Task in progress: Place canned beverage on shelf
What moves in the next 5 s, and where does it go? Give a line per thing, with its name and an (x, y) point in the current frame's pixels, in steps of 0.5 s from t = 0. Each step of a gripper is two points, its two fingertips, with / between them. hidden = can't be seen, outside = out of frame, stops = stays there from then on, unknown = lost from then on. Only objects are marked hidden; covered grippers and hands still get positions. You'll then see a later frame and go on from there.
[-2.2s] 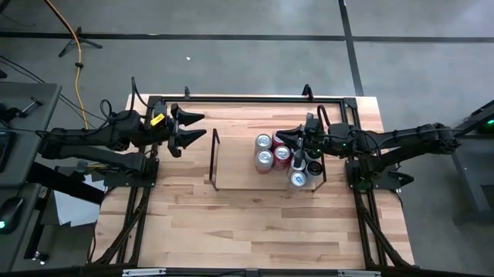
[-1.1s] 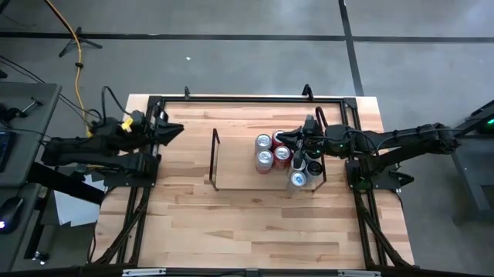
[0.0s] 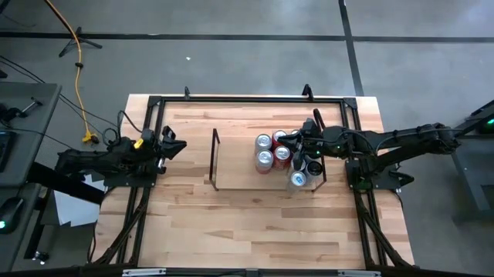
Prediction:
robot's left gripper: (186, 144)/(186, 144) (193, 149)/(193, 149) (195, 157)/(195, 157) stops
robot's right gripper: (278, 139)/(278, 138) (279, 141)/(279, 140) (278, 146)/(279, 145) (278, 148)/(278, 147) (278, 148)/(278, 147) (286, 152)/(286, 151) (302, 150)/(302, 149) (311, 146)/(311, 146) (321, 143)/(321, 143) (317, 149)/(317, 149) (313, 151)/(313, 151)

